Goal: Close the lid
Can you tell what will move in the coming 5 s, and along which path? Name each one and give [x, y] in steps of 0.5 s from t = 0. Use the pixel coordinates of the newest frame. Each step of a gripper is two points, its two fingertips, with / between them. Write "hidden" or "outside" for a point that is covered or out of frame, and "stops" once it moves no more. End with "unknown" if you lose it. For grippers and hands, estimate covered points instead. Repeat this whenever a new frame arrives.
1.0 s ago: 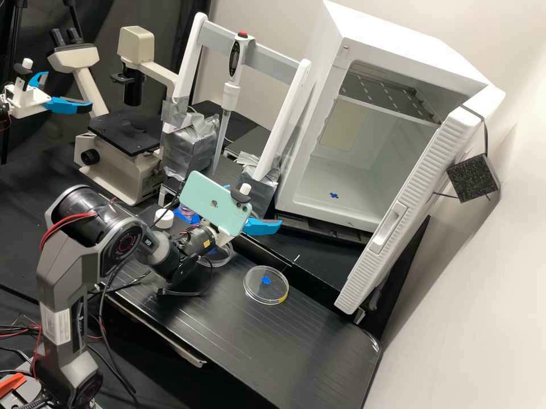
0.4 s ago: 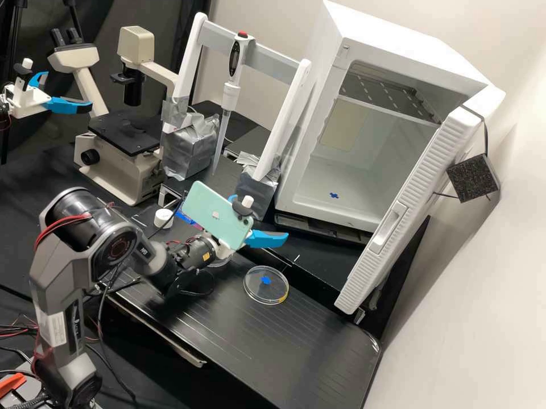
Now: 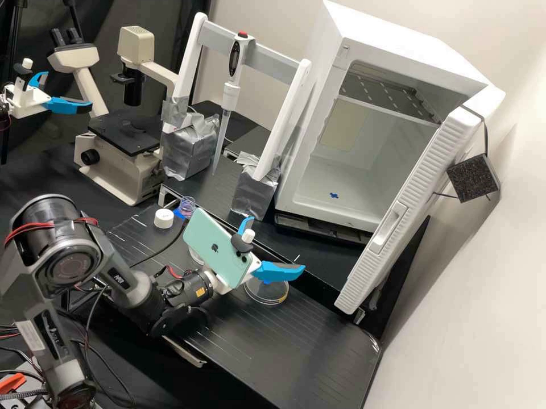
clear petri dish lid with blue mark: [266, 285] [266, 285] [266, 285] [266, 285] [266, 285] [265, 281] [264, 278] [229, 242] [217, 235] [213, 242] [211, 248]
robot's right gripper: [295, 270]/[250, 224] [293, 294]/[249, 246] [289, 308]/[246, 259] [286, 298]/[254, 262] [286, 297]/[254, 261] [286, 297]/[254, 261] [285, 295]/[253, 257] [250, 249]/[210, 219] [242, 241]/[201, 216] [239, 245]/[198, 222] [238, 254]/[196, 232]

